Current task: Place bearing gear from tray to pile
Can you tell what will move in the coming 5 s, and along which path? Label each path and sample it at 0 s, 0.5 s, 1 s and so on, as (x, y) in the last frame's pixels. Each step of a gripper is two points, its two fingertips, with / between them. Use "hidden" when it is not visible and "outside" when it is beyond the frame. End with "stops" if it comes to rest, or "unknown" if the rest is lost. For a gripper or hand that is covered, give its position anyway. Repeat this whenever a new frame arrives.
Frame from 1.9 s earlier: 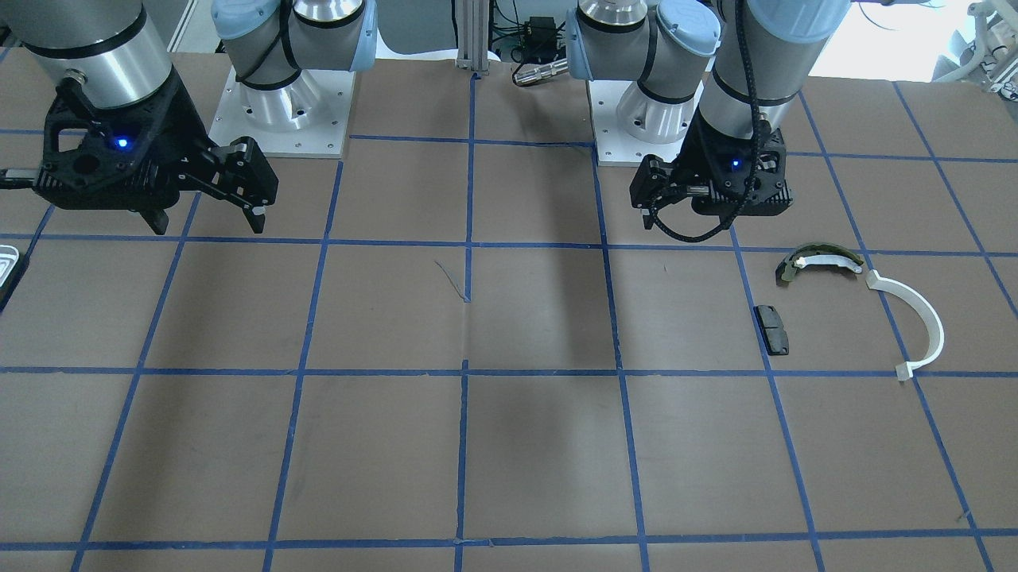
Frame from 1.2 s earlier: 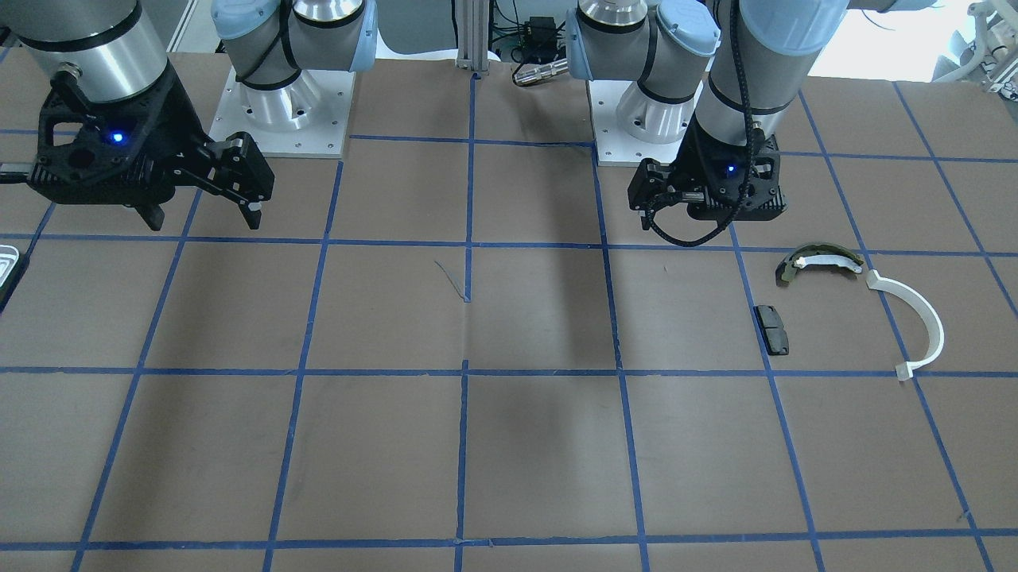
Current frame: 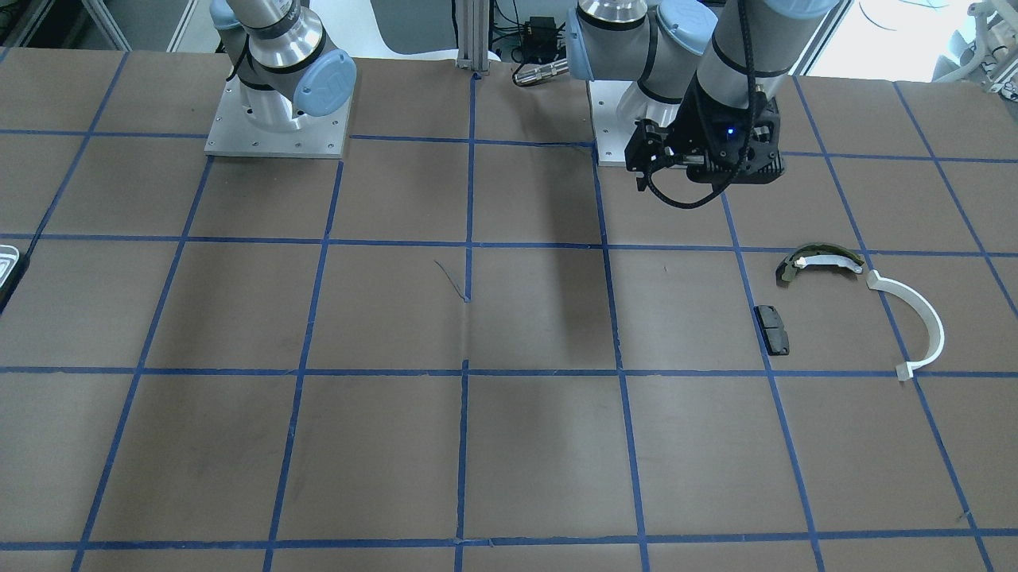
robot's left gripper: (710, 187)/(642, 186) (717, 171)/(647, 169) (717, 177)/(647, 175) (724, 180)/(655, 180) (722, 183)/(653, 182) (725, 187)/(654, 186) (726, 194)/(656, 194) (718, 198)/(648, 196) (718, 199)/(648, 197) (716, 202)/(647, 201) (712, 212)/(644, 210)
robot's right gripper: outside outside outside outside outside outside outside (6, 347)/outside (242, 357)/(225, 357) (426, 332)/(411, 331) (468, 319)/(450, 317)

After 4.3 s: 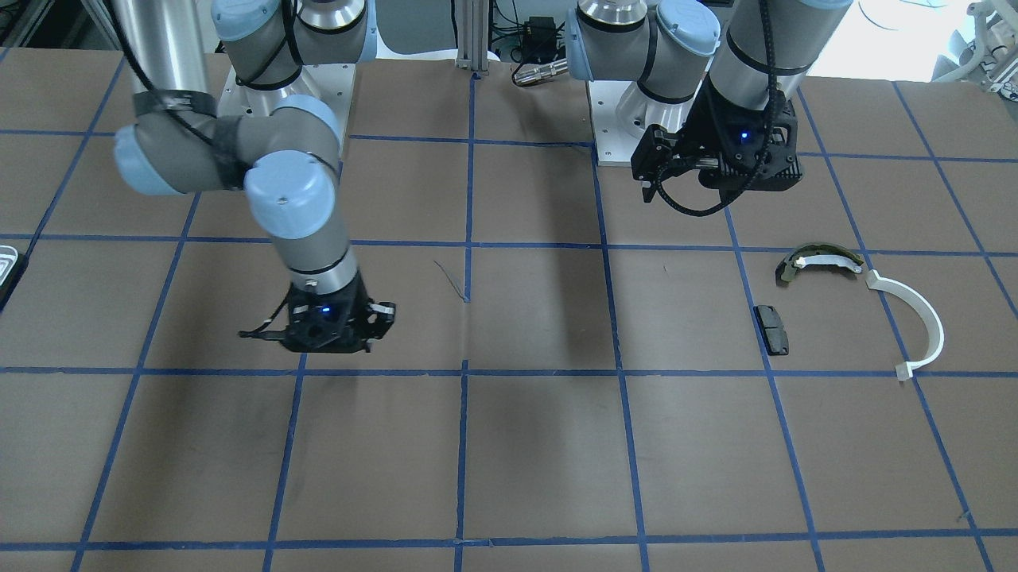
robot's left gripper: (717, 201)/(647, 199) (713, 203)/(645, 202) (706, 225)/(638, 223) (638, 242)/(572, 237) (548, 276)/(487, 267) (496, 299)/(439, 289) (478, 315)/(424, 304) (473, 326)/(427, 316) (469, 328)/(433, 320) (458, 330)/(445, 327) (486, 335)/(472, 332)
robot's right gripper: (363, 347)/(347, 346) (461, 318)/(445, 317) (447, 339)/(404, 336) (274, 354)/(206, 355) (43, 313)/outside outside outside outside outside outside outside

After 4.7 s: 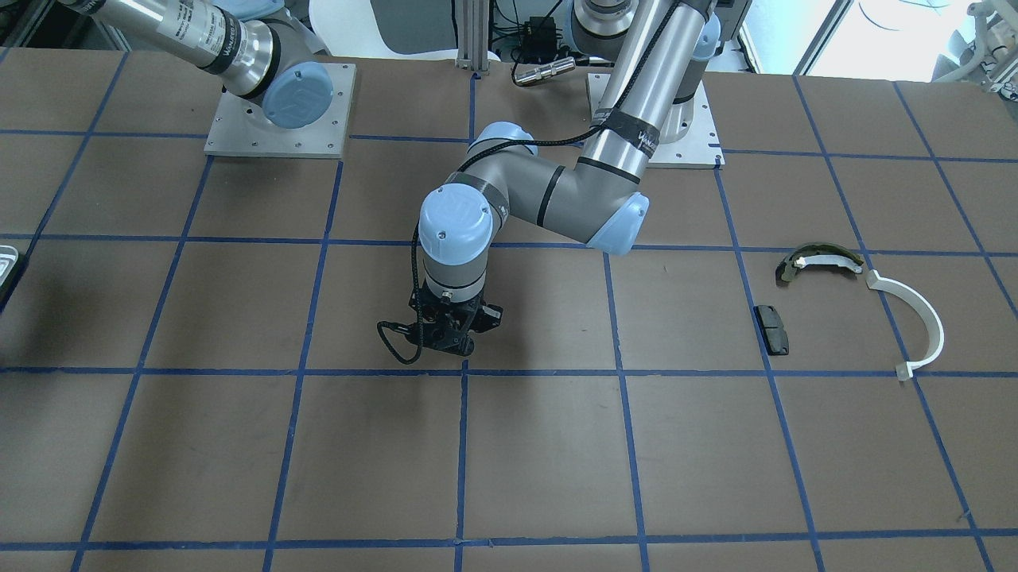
robot's left gripper: (463, 331)/(450, 328) (514, 339)/(499, 337) (650, 345)/(635, 342) (759, 331)/(745, 329) (833, 318)/(819, 316) (834, 322)/(821, 320) (827, 324)/(814, 322) (838, 326)/(807, 320) (819, 332)/(764, 323) (720, 331)/(661, 325) (599, 312)/(541, 303)
robot's right gripper: outside outside outside outside (217, 396)/(202, 403) (435, 354)/(421, 357) (498, 332)/(486, 331) (491, 331)/(450, 327) (400, 311)/(331, 312) (321, 216)/(235, 221) (303, 190)/(212, 203)

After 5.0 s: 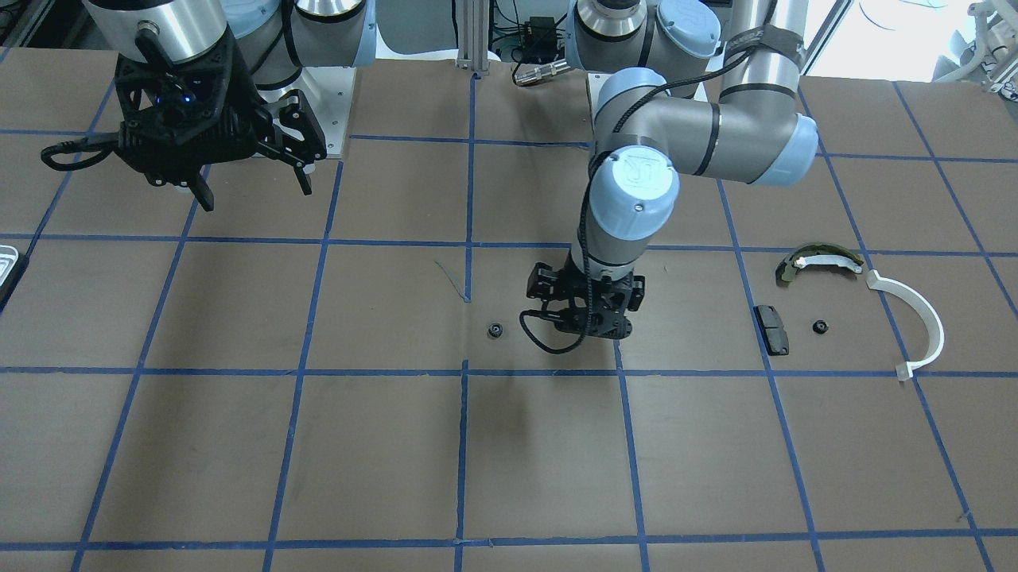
robot's left gripper: (607, 313)/(549, 306) (552, 315)/(497, 303) (534, 333)/(480, 321) (528, 337)/(478, 326) (515, 336)/(483, 328) (505, 332)/(491, 329) (547, 338)/(533, 335) (708, 347)/(694, 345) (824, 331)/(810, 328) (856, 322)/(844, 319) (845, 330)/(833, 328)
robot's right gripper: (304, 190)/(214, 202) (288, 202)/(198, 213) (280, 208)/(193, 212) (267, 213)/(182, 207) (272, 213)/(188, 208) (285, 213)/(202, 211) stops

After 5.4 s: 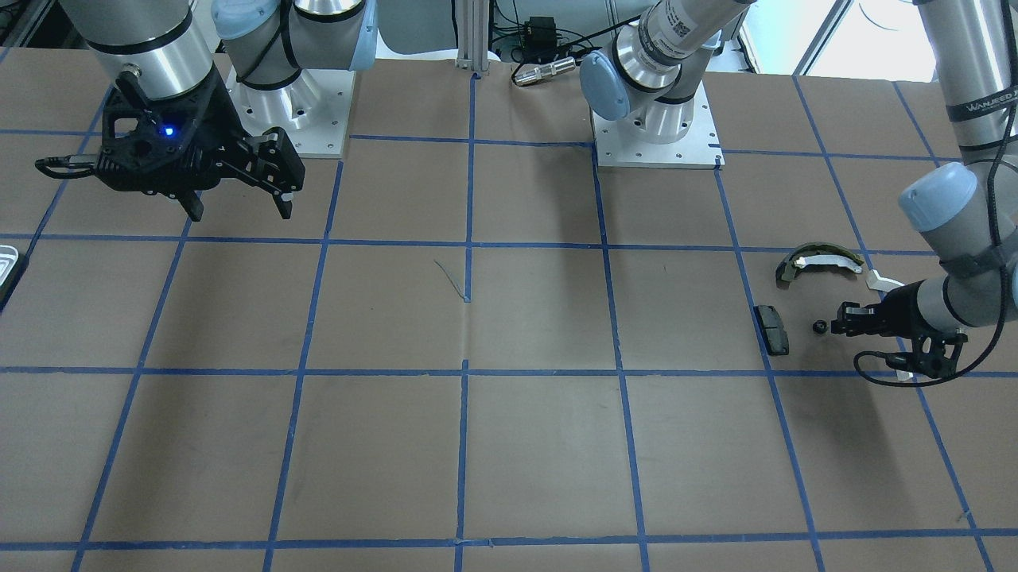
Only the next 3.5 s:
robot's left gripper: (843, 331)/(831, 328) (843, 330)/(831, 327) (844, 329)/(831, 326) (861, 329)/(824, 321) (858, 332)/(811, 326) (811, 326)/(748, 319) (720, 286)/(650, 274) (702, 229)/(631, 218)

